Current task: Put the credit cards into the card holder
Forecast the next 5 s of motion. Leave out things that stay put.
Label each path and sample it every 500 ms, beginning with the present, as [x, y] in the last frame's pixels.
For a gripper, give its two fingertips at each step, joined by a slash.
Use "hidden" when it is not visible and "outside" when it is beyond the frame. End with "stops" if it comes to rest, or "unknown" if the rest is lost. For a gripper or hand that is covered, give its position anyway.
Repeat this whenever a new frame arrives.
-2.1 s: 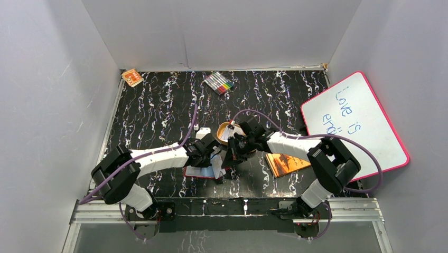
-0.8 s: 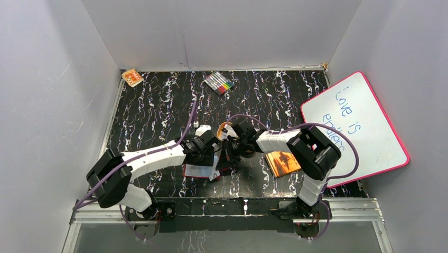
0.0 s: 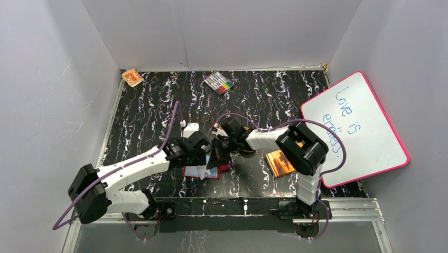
robot's left gripper: [191, 159]/[202, 160] [176, 163]/[186, 160] [180, 167]/[187, 164] [183, 167]/[187, 165] [183, 169]/[187, 167] [179, 170]/[183, 167] [179, 171]/[182, 170] [185, 169]/[186, 169] stops

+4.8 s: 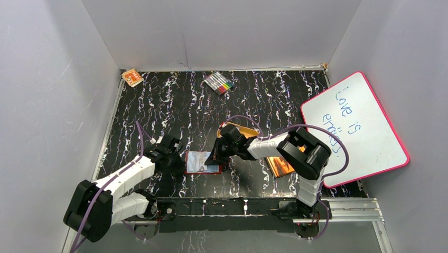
robot's left gripper: [185, 169]/[186, 168] [185, 169]/[186, 168] [186, 169]/[187, 168] [186, 169]/[187, 168] [187, 169]/[188, 168] [187, 169]/[188, 168] [181, 172]/[188, 167] [175, 165]/[186, 157] [169, 163]/[181, 154] [176, 164]/[186, 157] [189, 170]/[195, 166]
robot's right gripper: [207, 163]/[207, 163] [207, 162]/[207, 162] [207, 163]/[207, 163] [204, 163]/[204, 163] [201, 163]/[201, 163] [199, 163]/[201, 163] [202, 161]/[213, 162] [227, 161]/[240, 160] [230, 156]/[238, 157] [234, 154]/[234, 154] [224, 158]/[224, 158]

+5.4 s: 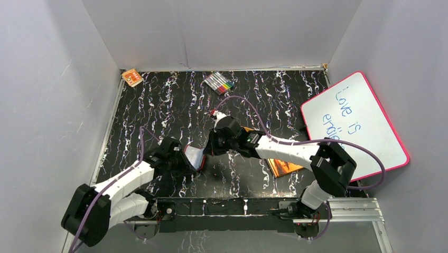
red card holder: [196, 158] [203, 161] [207, 162] stops
silver credit card: [193, 156] [199, 160] [204, 162] [208, 163] hidden hidden hidden hidden hidden hidden hidden
robot's left gripper: [193, 172]/[196, 170] [180, 160]/[186, 157] [193, 163]/[193, 162] [202, 168]/[202, 168] [195, 172]/[195, 172] [189, 172]/[189, 172] [186, 161]/[193, 157] [191, 162]/[201, 156] [194, 164]/[203, 160] [199, 161]/[202, 160] [198, 161]/[198, 161]
robot's right gripper: [205, 152]/[205, 152] [216, 153]/[216, 153] [217, 154]/[217, 154] [203, 153]/[203, 153] [192, 161]/[198, 160] [191, 154]/[204, 150] [210, 160]/[212, 159] [209, 164]/[211, 163] [208, 164]/[211, 164] [207, 166]/[211, 165] [209, 164]/[218, 163]

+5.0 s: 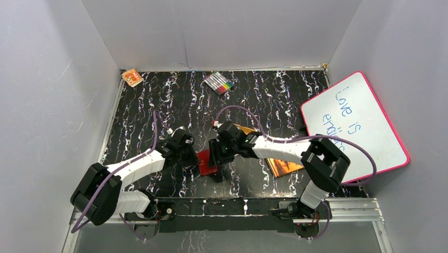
red card holder: [207, 162] [206, 162] [205, 162] [205, 162] [206, 150] [216, 110] [235, 81] [238, 84] [237, 75] [226, 77] [227, 74]
robot's left gripper: [198, 161]/[199, 161] [197, 162]/[198, 162] [197, 163]/[197, 163] [197, 164]/[197, 163] [187, 166]/[195, 162] [155, 114]/[171, 105] [195, 96]/[208, 92] [196, 85]/[207, 82] [204, 80]/[211, 75] [206, 79]/[213, 75] [212, 77]/[220, 72]
robot's right gripper: [208, 165]/[216, 164] [209, 165]/[219, 165] [207, 166]/[215, 168] [206, 168]/[210, 169] [206, 169]/[207, 169] [228, 107]/[230, 105] [246, 92]/[248, 90] [248, 87]/[249, 85] [246, 78]/[248, 77] [238, 79]/[239, 78] [238, 78]/[239, 77]

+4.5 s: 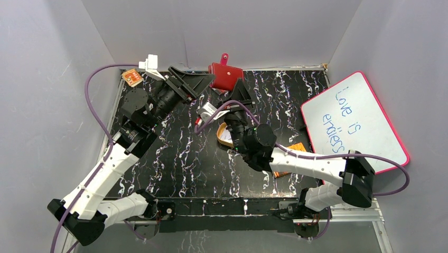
red card holder: [226, 77] [227, 74] [226, 74] [224, 76] [219, 79] [209, 103] [198, 133] [201, 149] [203, 156] stops
robot's left gripper: [206, 79]/[213, 75] [211, 78]/[219, 73] [219, 76]/[222, 74] [215, 75]/[220, 72] [213, 76]/[214, 75] [186, 90]/[187, 90] [195, 132]/[196, 133] [198, 149]/[199, 150] stops
robot's right gripper: [237, 80]/[239, 79] [238, 78]/[239, 77] [236, 78]/[238, 77] [234, 80]/[235, 79] [224, 90]/[234, 79] [216, 115]/[233, 94] [225, 115]/[237, 98] [227, 138]/[228, 124] [225, 137]/[225, 128] [222, 136]/[223, 131] [221, 136]/[222, 132]

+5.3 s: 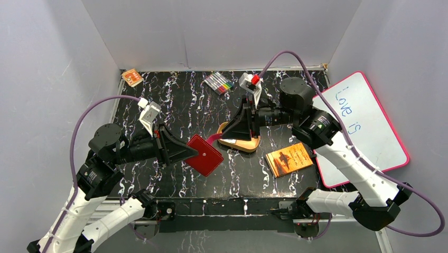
red card holder: [203, 155] [203, 155] [203, 155] [205, 151] [208, 142] [209, 138] stops
robot's left gripper: [198, 149]/[199, 150] [198, 149]/[199, 150] [198, 149]/[199, 150] [198, 149]/[199, 150] [200, 143]/[200, 144] [205, 133]/[206, 133] stops
robot's right gripper: [222, 136]/[222, 131] [223, 134]/[223, 130] [223, 135]/[223, 131] [222, 133]/[222, 133] [226, 130]/[226, 130] [224, 129]/[224, 129] [218, 130]/[218, 130] [214, 131]/[214, 131] stops

